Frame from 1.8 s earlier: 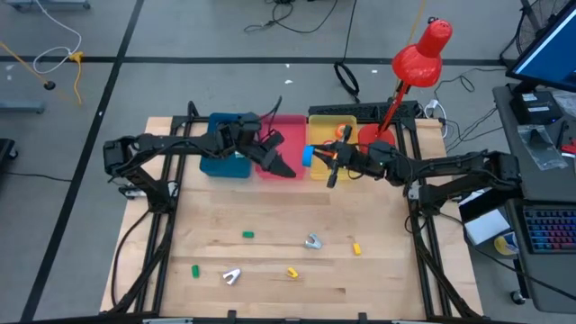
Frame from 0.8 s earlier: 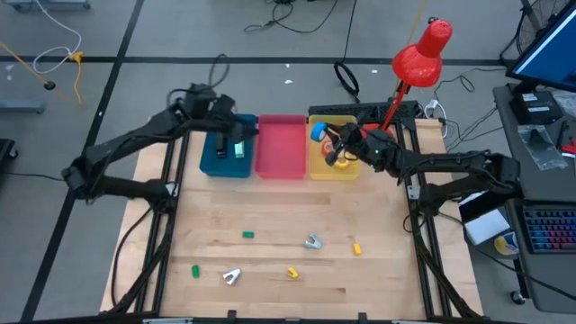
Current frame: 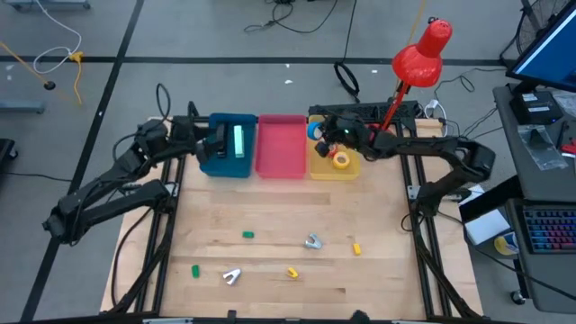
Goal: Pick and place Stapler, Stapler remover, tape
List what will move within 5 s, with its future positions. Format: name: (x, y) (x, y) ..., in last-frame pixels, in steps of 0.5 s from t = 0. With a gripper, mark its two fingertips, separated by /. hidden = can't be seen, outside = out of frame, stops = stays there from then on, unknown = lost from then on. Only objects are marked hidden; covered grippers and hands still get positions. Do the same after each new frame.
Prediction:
blue tape roll: (315, 131) (320, 129) (323, 130) (324, 131) hidden hidden hidden (328, 131) stops
robot's left gripper: (217, 128)/(225, 139) (213, 129)/(221, 140) (212, 127)/(221, 138) (213, 129)/(221, 141) (214, 131)/(221, 141) (222, 150)/(223, 165) (229, 163)/(227, 179) (233, 181)/(226, 199) (233, 190)/(226, 210) (231, 186)/(223, 207) (232, 190)/(222, 210)
robot's right gripper: (318, 126)/(319, 125) (324, 124)/(325, 123) (327, 126)/(328, 124) (325, 129)/(328, 126) (326, 128)/(331, 124) (322, 133)/(327, 127) (323, 129)/(328, 123) (321, 158)/(325, 152) (330, 184)/(333, 177) (341, 181)/(344, 174) (350, 182)/(352, 176)

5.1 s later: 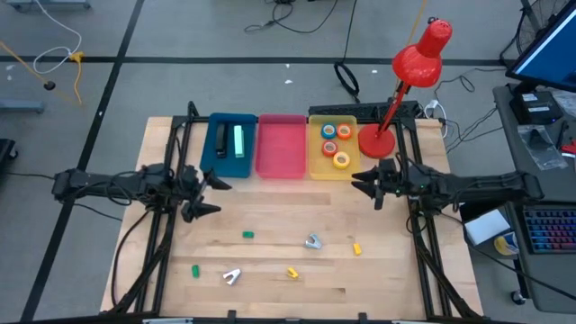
robot's left gripper: (232, 189)/(223, 208) (234, 190)/(224, 202) (232, 212)/(234, 225) (223, 243)/(230, 259) (223, 265)/(231, 282) (223, 252)/(232, 270) (237, 222)/(239, 245) (248, 217)/(250, 239) (249, 218)/(251, 240) (248, 222)/(251, 243) (248, 223)/(251, 243)

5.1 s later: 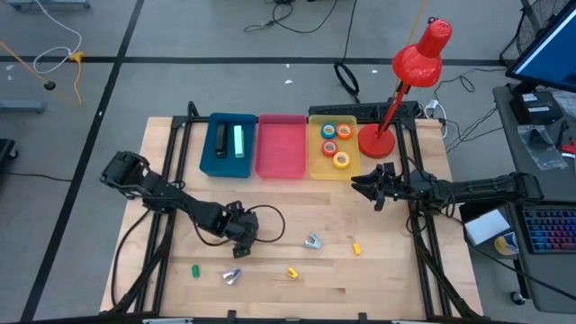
robot's left gripper: (248, 224)/(251, 242) (251, 232)/(253, 240) (250, 239)/(250, 243) (252, 215)/(253, 219) (229, 162)/(232, 165) (224, 153)/(227, 156) (228, 157)/(231, 160) (228, 156)/(231, 159) (229, 155)/(233, 159) (221, 169)/(227, 174) (214, 188)/(220, 192)

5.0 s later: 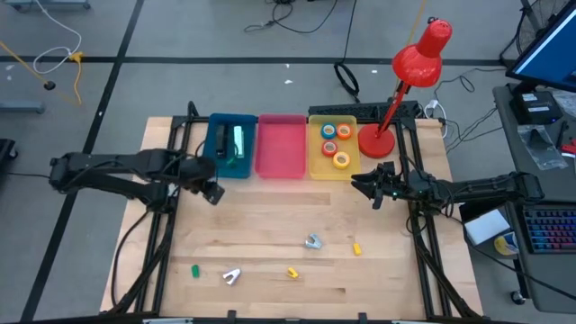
robot's left gripper: (214, 188)/(220, 192) (190, 247)/(199, 248) (185, 265)/(194, 266) (187, 267)/(196, 268) (188, 267)/(197, 268) (187, 266)/(196, 267) (192, 271)/(201, 272) (194, 273)/(202, 274) (199, 270)/(203, 270) (213, 198)/(216, 198) (217, 162)/(220, 163)

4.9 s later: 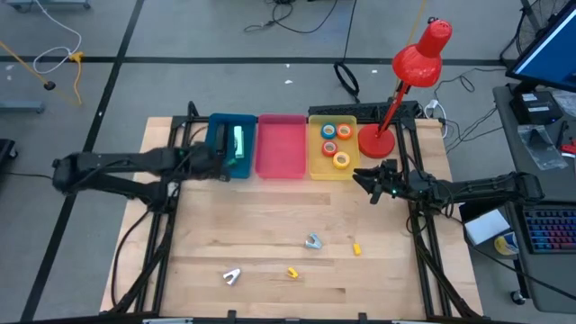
robot's left gripper: (216, 166)/(219, 166) (212, 159)/(215, 161) (213, 162)/(216, 164) (212, 161)/(215, 164) (204, 162)/(212, 169) (219, 144)/(229, 150) (251, 174)/(257, 183) (283, 229)/(282, 244) (295, 259)/(292, 274) (299, 270)/(294, 284) (297, 266)/(291, 280)

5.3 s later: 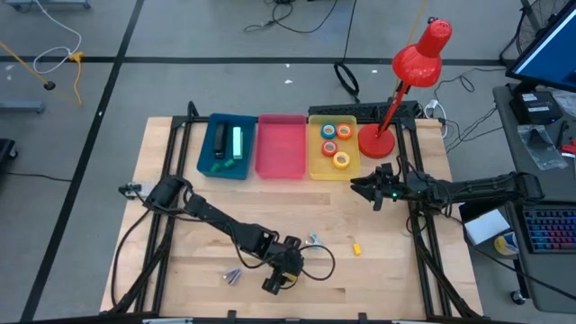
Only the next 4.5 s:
robot's left gripper: (298, 268)/(292, 281) (296, 269)/(291, 281) (291, 270)/(290, 273) (273, 213)/(273, 216) (227, 147)/(229, 150) (208, 156)/(211, 159) (208, 159)/(211, 162) (210, 160)/(214, 162) stops

